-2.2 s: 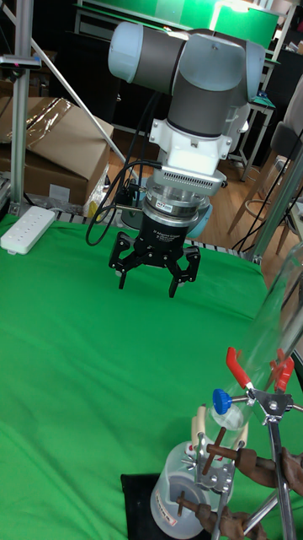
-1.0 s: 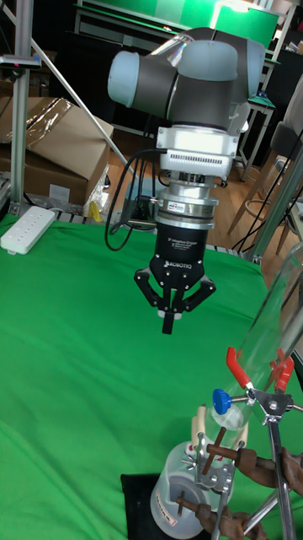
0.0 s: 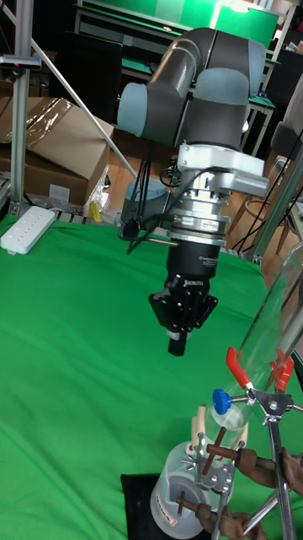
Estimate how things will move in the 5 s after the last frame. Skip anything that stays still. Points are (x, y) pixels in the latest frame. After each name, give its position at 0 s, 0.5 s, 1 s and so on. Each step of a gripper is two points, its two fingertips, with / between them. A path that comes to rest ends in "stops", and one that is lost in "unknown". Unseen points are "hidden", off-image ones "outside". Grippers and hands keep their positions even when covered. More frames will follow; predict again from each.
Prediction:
black two-finger gripper: (174, 354)/(179, 354) (186, 366)/(189, 364) (187, 376)/(189, 373) (187, 381)/(188, 379) (185, 382)/(186, 379) (186, 386)/(186, 383) (192, 399)/(192, 396) (189, 409)/(188, 406) (183, 417)/(183, 415) (183, 423)/(183, 420) (185, 431)/(184, 428)

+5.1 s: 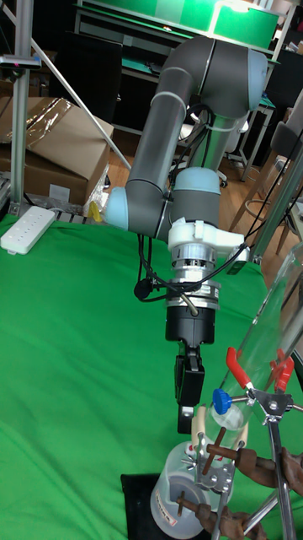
glass column with stopcock: (258, 362) (258, 362) (258, 361) (258, 361) (257, 359) (256, 356) (255, 352) stops
translucent plastic beaker: (189, 489) (189, 489) (189, 489) (189, 488) (189, 487) (189, 484) (189, 481) stops
lab stand with clamps: (235, 472) (235, 472) (235, 472) (234, 471) (233, 469) (232, 466) (231, 463) stops
black two-finger gripper: (186, 432)/(185, 429) (186, 436)/(185, 434) (185, 439)/(184, 436) (184, 440)/(183, 437) (184, 439)/(183, 436) (184, 437)/(183, 434) (184, 435)/(183, 432) (184, 434)/(183, 431) (184, 433)/(183, 430) (186, 435)/(185, 432) (188, 437)/(187, 434)

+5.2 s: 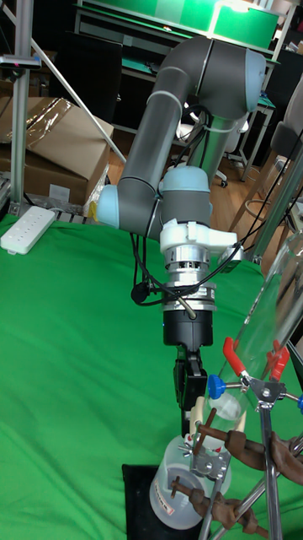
black two-finger gripper: (189, 438)/(188, 435) (189, 439)/(188, 436) (188, 441)/(187, 438) (188, 442)/(187, 439) (188, 444)/(187, 441) (187, 445)/(187, 442) (188, 446)/(187, 443) (188, 446)/(187, 443) (187, 446)/(186, 443) (186, 446)/(185, 443) (184, 445)/(183, 443)

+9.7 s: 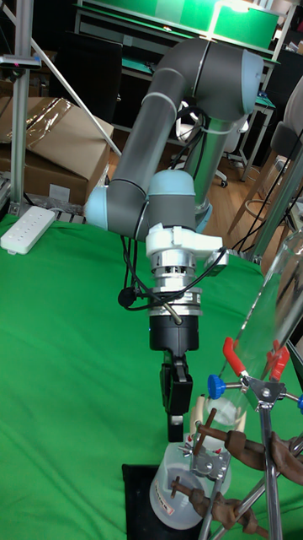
black two-finger gripper: (176, 441)/(175, 438) (175, 440)/(174, 437) (178, 437)/(177, 434) (181, 435)/(180, 432) (180, 434)/(179, 431) (180, 432)/(179, 429) (180, 429)/(179, 427) (172, 419)/(172, 416) (154, 394)/(156, 393) (136, 370)/(139, 369) (127, 354)/(131, 354)

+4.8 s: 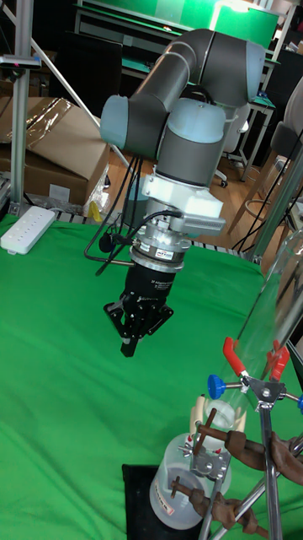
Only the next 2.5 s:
black two-finger gripper: (125, 355)/(130, 355) (129, 352)/(133, 352) (132, 350)/(136, 351) (135, 351)/(140, 351) (138, 351)/(142, 351) (140, 351)/(144, 352)

